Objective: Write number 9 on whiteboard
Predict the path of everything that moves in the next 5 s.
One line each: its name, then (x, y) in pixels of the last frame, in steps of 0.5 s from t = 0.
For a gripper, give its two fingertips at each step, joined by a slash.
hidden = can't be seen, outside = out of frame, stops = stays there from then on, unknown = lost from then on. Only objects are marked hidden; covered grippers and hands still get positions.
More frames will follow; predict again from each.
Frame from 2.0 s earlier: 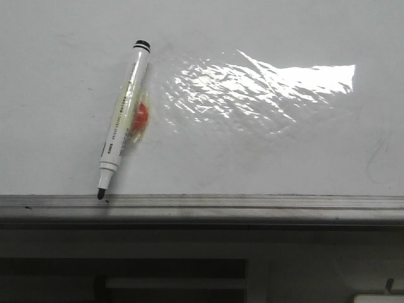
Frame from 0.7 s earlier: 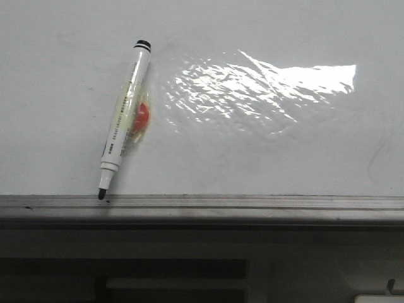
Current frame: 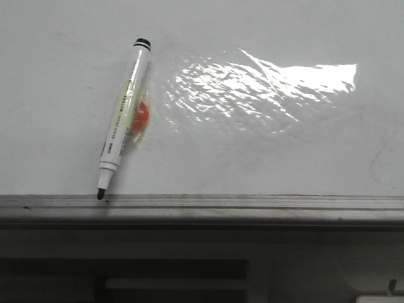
white marker with taped red magnet: (124, 117) (124, 117) (124, 117) (124, 117) (125, 116) (126, 115) (127, 113) (203, 98) (233, 129) (234, 140) (244, 105)
left gripper: outside outside outside outside outside outside (125, 156)/(114, 150) (184, 174)/(167, 155) (204, 216)/(184, 184) (208, 225)/(188, 187) (161, 174)/(143, 142)
right gripper: outside outside outside outside outside outside outside outside (335, 66)/(324, 18) (240, 100)/(269, 92) (243, 101)/(271, 92)

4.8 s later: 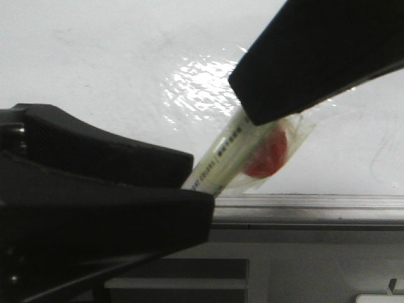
white marker with taped red magnet: (235, 140) (256, 52) (248, 17) (226, 31) (234, 25) (212, 51) (199, 71) (143, 83) (106, 102) (105, 103) (108, 124)
left gripper: (211, 218)/(189, 172) (84, 107)/(71, 95) (8, 41)/(0, 50) (8, 42)/(1, 51) (47, 60)/(36, 62) (144, 106)/(126, 89) (199, 131)/(178, 109) (145, 125)/(130, 115) (116, 134)/(103, 129) (116, 134)/(103, 128) outside
right gripper: (243, 101)/(271, 92) outside outside (210, 16)/(240, 19) outside outside (203, 24)/(250, 24) (180, 12)/(249, 32) (169, 6)/(247, 36) (170, 5)/(248, 36) (257, 2)/(311, 22)

